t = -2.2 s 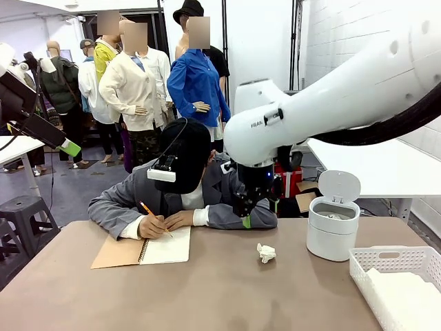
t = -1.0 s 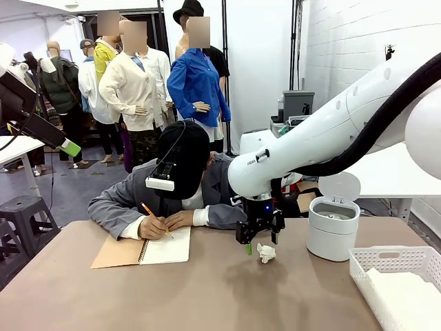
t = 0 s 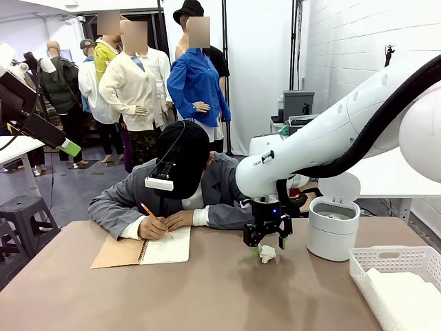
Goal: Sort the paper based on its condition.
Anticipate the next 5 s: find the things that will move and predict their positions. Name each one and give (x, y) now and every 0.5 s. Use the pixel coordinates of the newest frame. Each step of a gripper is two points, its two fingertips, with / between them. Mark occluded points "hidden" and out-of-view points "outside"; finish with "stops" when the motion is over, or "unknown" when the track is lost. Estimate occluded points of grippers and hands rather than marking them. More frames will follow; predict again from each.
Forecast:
crumpled white paper: (267, 253) (271, 254) (283, 242) (294, 211) (303, 180) (313, 171) (323, 181) (331, 184) (334, 190) hidden hidden
robot's right gripper: (281, 250)/(255, 257) (274, 255)/(262, 259) (279, 246)/(278, 247) (289, 216)/(288, 217) (299, 181)/(298, 181) (308, 170)/(308, 171) (321, 183)/(320, 183) (328, 184)/(328, 185) (336, 183)/(324, 189) (343, 177)/(318, 189) (344, 174)/(316, 188)

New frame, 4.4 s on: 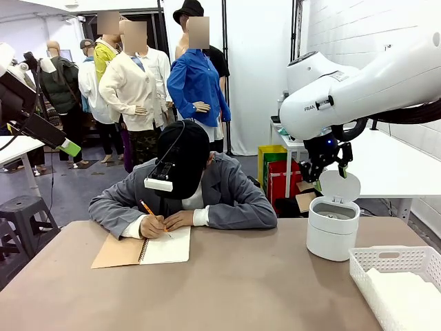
robot's right gripper: (342, 178)/(319, 190) (344, 175)/(316, 188) (343, 174)/(315, 188) (343, 174)/(315, 188) (329, 171)/(301, 183) (304, 153)/(277, 161) (284, 129)/(258, 136) (267, 124)/(245, 133) (262, 131)/(244, 139) stops

